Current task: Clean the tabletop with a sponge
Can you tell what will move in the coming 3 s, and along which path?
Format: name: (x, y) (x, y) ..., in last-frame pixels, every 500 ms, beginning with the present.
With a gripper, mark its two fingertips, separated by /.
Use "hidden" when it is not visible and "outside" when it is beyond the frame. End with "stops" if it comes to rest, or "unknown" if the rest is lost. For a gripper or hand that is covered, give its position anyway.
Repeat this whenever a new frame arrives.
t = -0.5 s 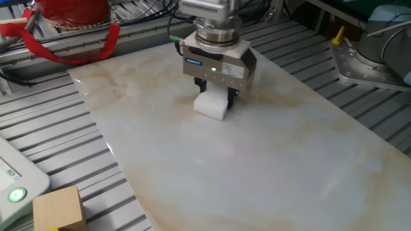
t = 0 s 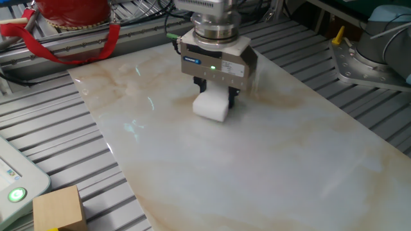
white sponge: (213, 102) (231, 97) (250, 92) (262, 87) (244, 78) (242, 74) (245, 78)
gripper: (218, 100)/(215, 99) (240, 94)/(237, 93) (268, 91)/(264, 90) (267, 89)/(264, 88) (248, 79)/(244, 78) (243, 74)/(240, 73) (247, 77)/(244, 76)

